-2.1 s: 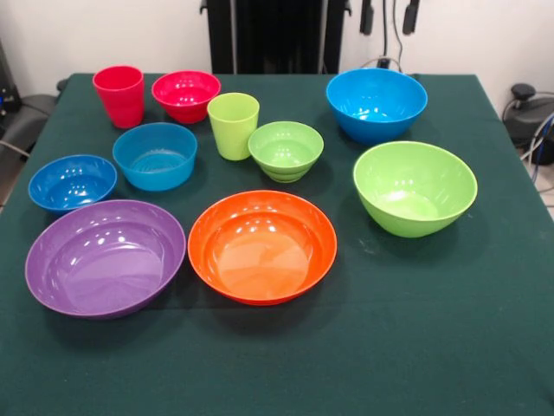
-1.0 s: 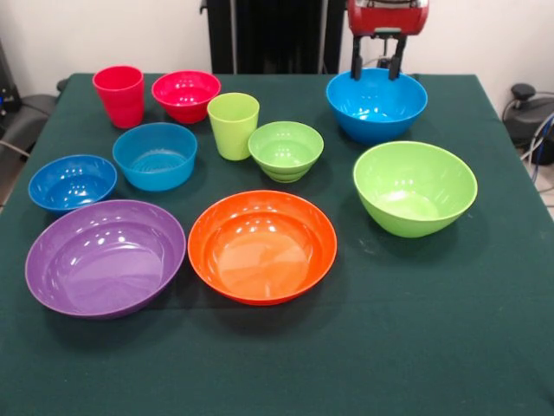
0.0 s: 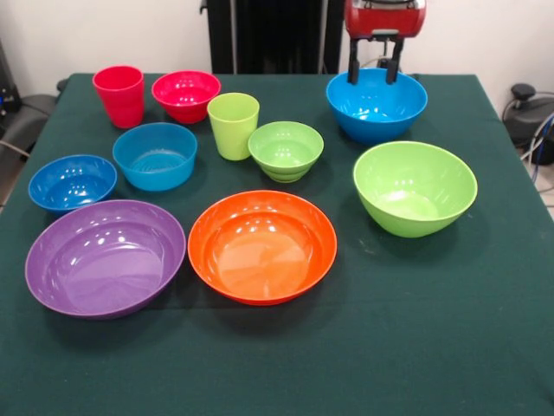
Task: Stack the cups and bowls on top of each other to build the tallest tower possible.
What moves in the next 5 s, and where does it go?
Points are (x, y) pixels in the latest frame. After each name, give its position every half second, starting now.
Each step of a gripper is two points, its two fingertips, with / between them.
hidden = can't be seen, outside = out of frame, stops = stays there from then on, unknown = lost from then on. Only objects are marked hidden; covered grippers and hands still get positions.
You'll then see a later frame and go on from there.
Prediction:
gripper: (389, 81)/(361, 82) (386, 79)/(358, 79) (380, 79)/(351, 78) (373, 79)/(344, 78) (365, 81)/(336, 80) (368, 72)/(338, 71) (351, 67)/(321, 67) (333, 75)/(301, 75) (326, 87)/(294, 88) (300, 102)/(268, 102) (277, 101)/(246, 101)

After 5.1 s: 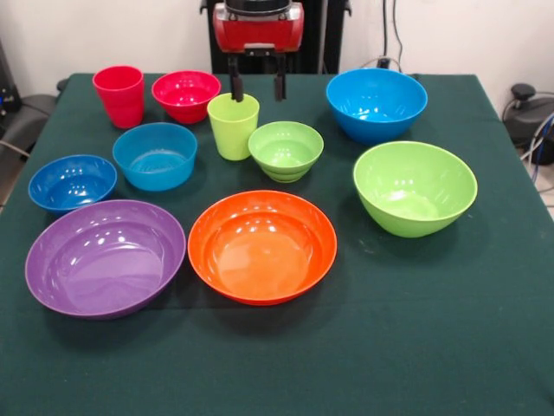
translucent blue bowl: (155, 156) (155, 156) (155, 156) (155, 156) (155, 156) (155, 156) (155, 156) (153, 156) (150, 155) (147, 156) (141, 153)
gripper: (277, 98)/(246, 98) (290, 96)/(259, 98) (282, 106)/(250, 107) (254, 132)/(220, 133) (230, 147)/(197, 148) (218, 156)/(188, 157) (207, 164)/(178, 165) (195, 163)/(167, 163) (192, 159)/(165, 159) (191, 160)/(166, 159) (182, 161)/(182, 161)

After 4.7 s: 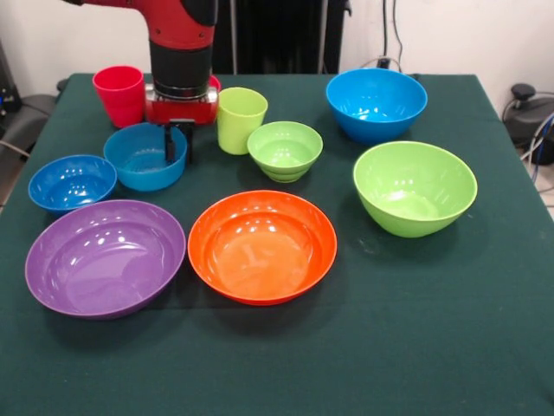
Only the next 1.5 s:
translucent blue bowl: (145, 156) (136, 150) (137, 137) (172, 128)
small dark blue bowl: (73, 185) (62, 187) stops
gripper: (186, 160)/(178, 160) (180, 160)/(180, 160) (178, 147)/(178, 147) (211, 137)/(211, 137)

